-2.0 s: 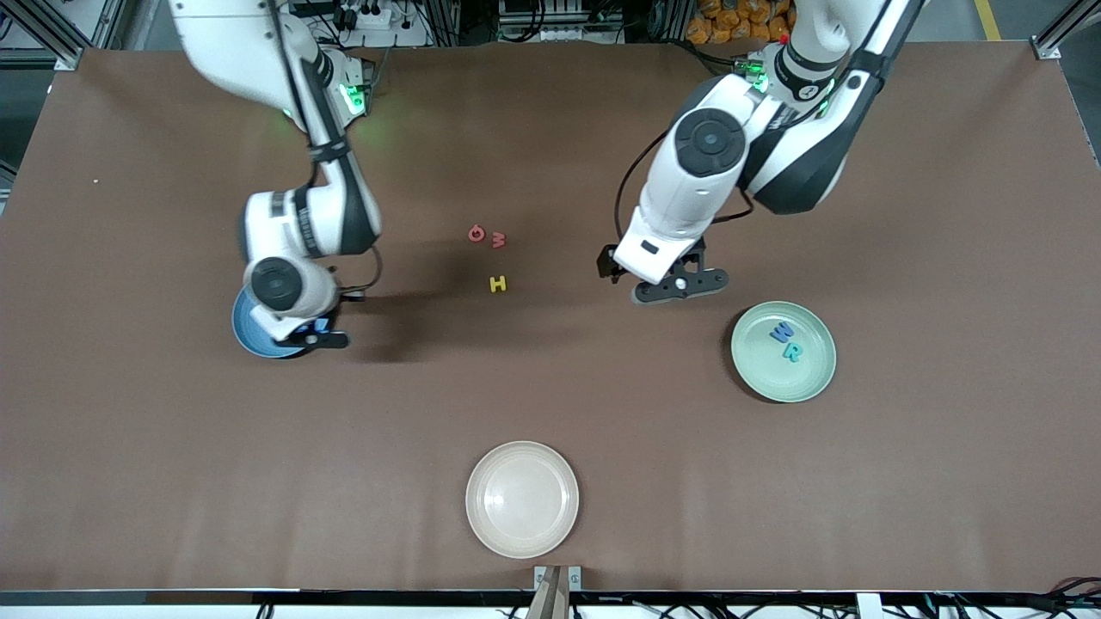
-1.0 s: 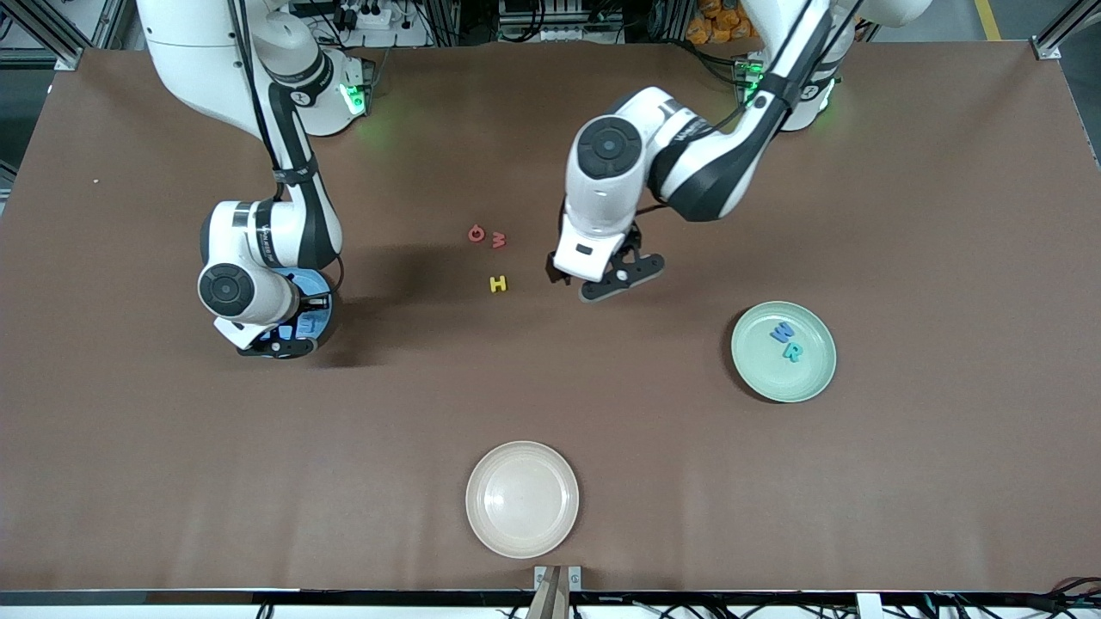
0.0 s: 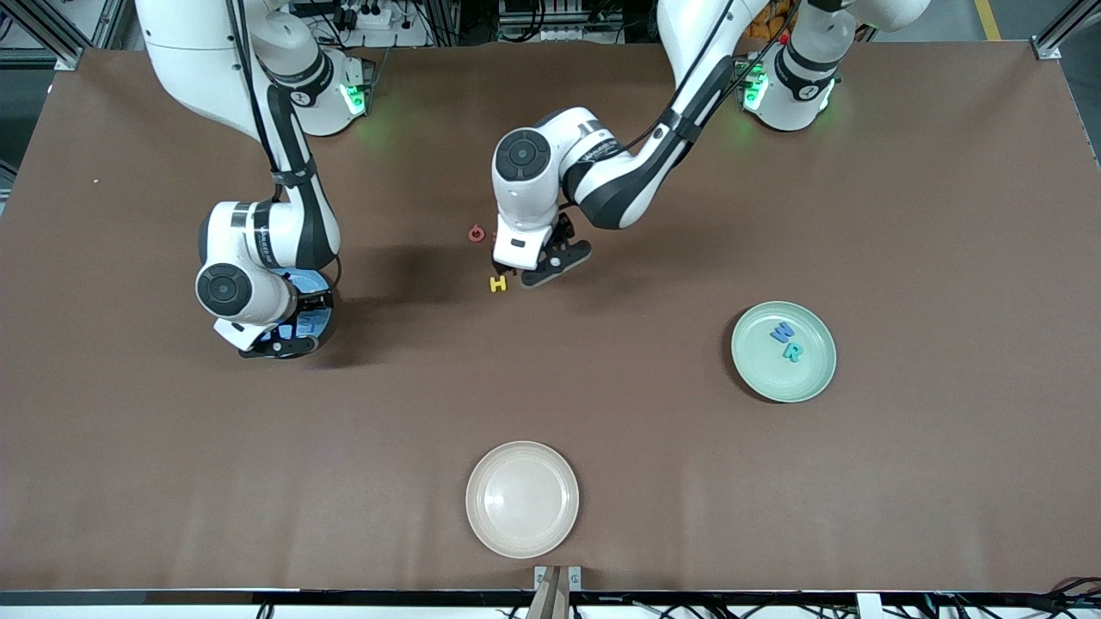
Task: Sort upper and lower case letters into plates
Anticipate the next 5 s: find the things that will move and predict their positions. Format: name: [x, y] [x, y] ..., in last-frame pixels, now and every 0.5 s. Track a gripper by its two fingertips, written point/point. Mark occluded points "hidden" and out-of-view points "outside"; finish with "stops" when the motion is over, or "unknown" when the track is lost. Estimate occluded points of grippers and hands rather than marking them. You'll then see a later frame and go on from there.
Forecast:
robot's left gripper: [514, 270]/[554, 247] [489, 263]/[534, 251] [494, 264]/[538, 257] [492, 264]/[536, 258] [491, 265]/[535, 258] [490, 266]/[534, 260] [485, 272]/[529, 268] [481, 285]/[524, 281] [477, 286]/[517, 282] stops
robot's right gripper: [281, 308]/[323, 304] [281, 308]/[322, 304] [281, 308]/[322, 304] [281, 308]/[322, 304] [281, 308]/[322, 304] [281, 308]/[322, 304] [275, 308]/[317, 303] [250, 309]/[291, 303] stops

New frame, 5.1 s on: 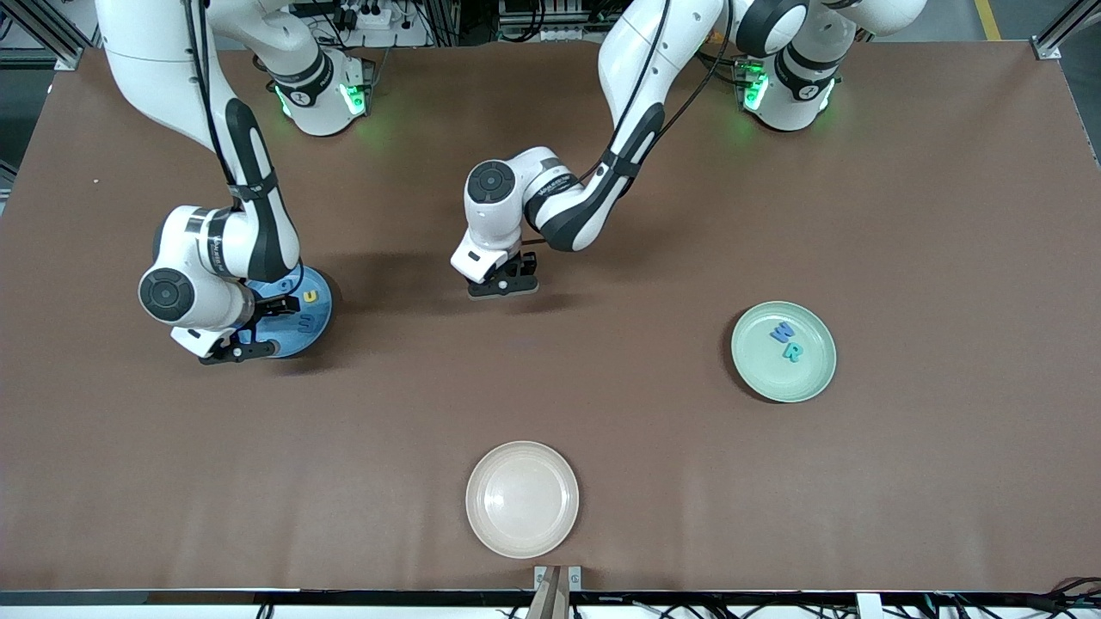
robot's left gripper: [483, 286]/[514, 282] [488, 285]/[506, 282] [489, 283]/[504, 281] [513, 278]/[529, 275] [615, 294]/[633, 290] [732, 302]/[749, 296] [785, 319]/[803, 315] [789, 333]/[806, 329] [794, 347]/[841, 341] [812, 324]/[870, 318] [821, 294]/[884, 288]
robot's right gripper: [247, 315]/[291, 309] [248, 315]/[292, 308] [249, 315]/[293, 308] [249, 316]/[294, 308] [254, 308]/[301, 303] [369, 269]/[417, 273] [458, 236]/[502, 239] [474, 229]/[516, 230] [474, 236]/[516, 238] [485, 238]/[525, 243] [485, 237]/[525, 242]

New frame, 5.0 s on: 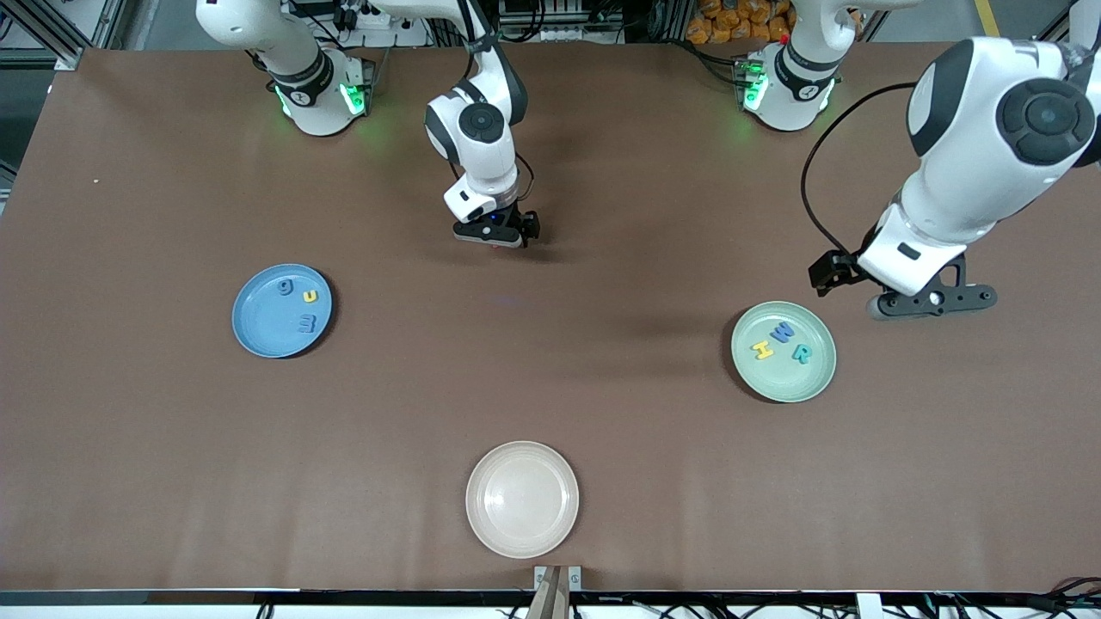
robot's left gripper: [822, 292]/[884, 286] [831, 278]/[895, 272] [831, 264]/[897, 258] [846, 241]/[914, 234] [899, 207]/[968, 195] [914, 195]/[984, 181] [919, 194]/[990, 181] stops
robot's right gripper: [485, 237]/[525, 242] [489, 237]/[529, 242] [490, 237]/[529, 242] [490, 238]/[526, 243] [497, 241]/[523, 244] [497, 240]/[522, 242] [497, 240]/[521, 239] [498, 239]/[516, 238] [499, 238]/[514, 238] [495, 240]/[509, 240] [489, 242]/[501, 243]

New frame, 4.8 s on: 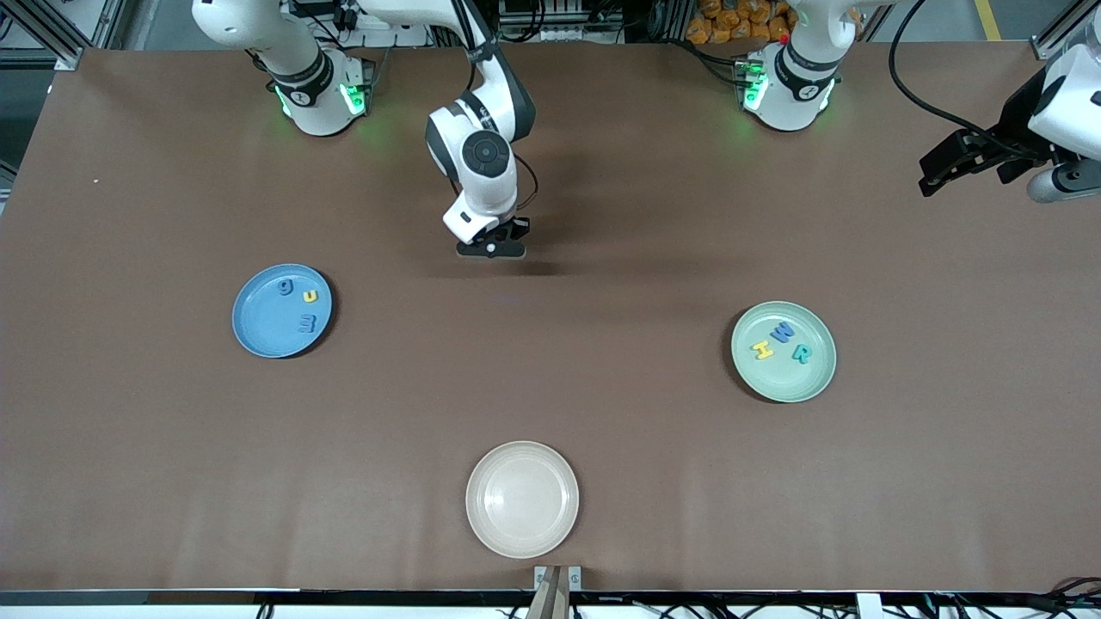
robot's left gripper: [925, 191]/[997, 178] [925, 191]/[996, 178] [919, 191]/[991, 179] [911, 191]/[983, 180] [896, 194]/[967, 185] [846, 186]/[918, 183] [775, 186]/[845, 193] [727, 184]/[794, 192] [649, 186]/[712, 192] [594, 186]/[650, 192] [549, 188]/[602, 194]
robot's right gripper: [491, 240]/[504, 240] [481, 245]/[493, 246] [411, 270]/[424, 273] [321, 293]/[335, 297] [227, 309]/[240, 313] [252, 310]/[265, 313] [245, 308]/[268, 314] [221, 307]/[267, 318] [135, 304]/[189, 313] [85, 281]/[145, 291] [67, 287]/[125, 297]

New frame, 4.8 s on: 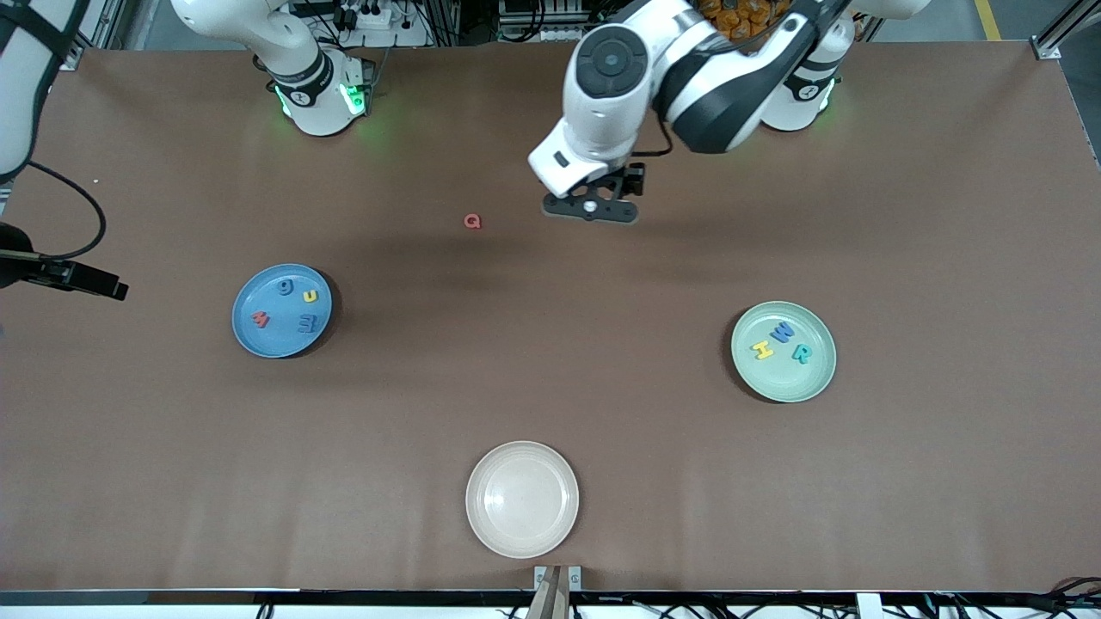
robot's left gripper: [562, 189]/[616, 195] [526, 191]/[578, 195] [499, 197]/[546, 196] [480, 210]/[523, 198] [458, 229]/[496, 208] stops
robot's right gripper: [65, 282]/[126, 293] [75, 289]/[131, 298] [99, 278]/[155, 283] [114, 266]/[169, 271] stops

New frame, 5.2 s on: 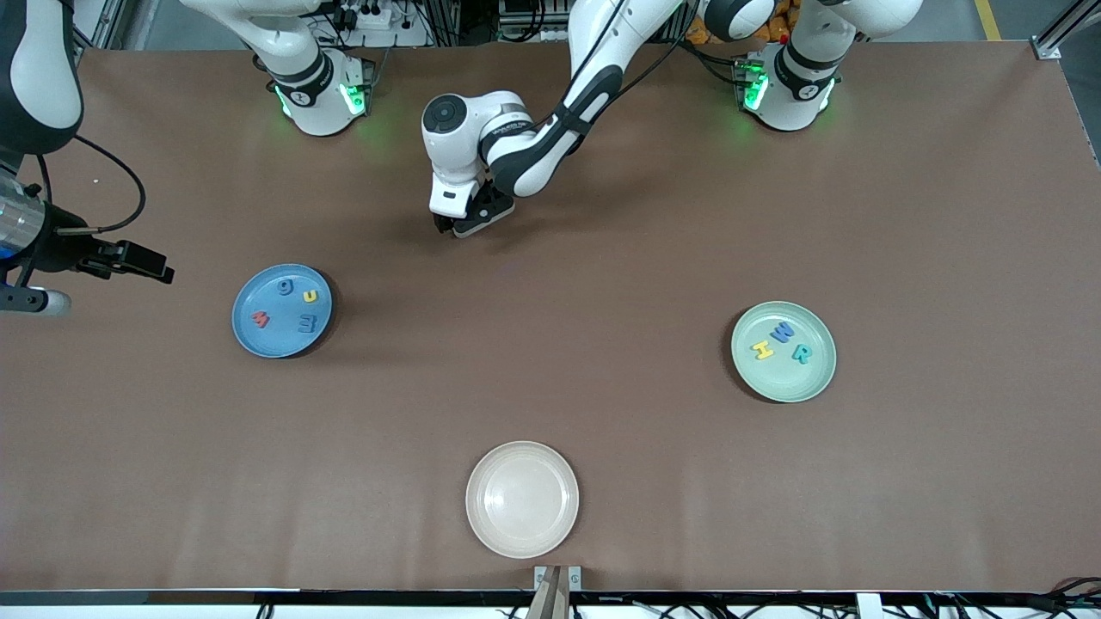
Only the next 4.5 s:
red letter Q: hidden hidden [475, 229] [478, 248] hidden hidden hidden hidden [776, 358] [776, 358]
robot's left gripper: [454, 231]/[489, 212] [458, 226]/[482, 214] [462, 225]/[475, 218] [471, 252]/[486, 244] [561, 297]/[579, 289] [703, 325]/[724, 319] [797, 343]/[816, 341] [785, 340]/[809, 339] [795, 353]/[848, 350] [848, 304]/[913, 299]

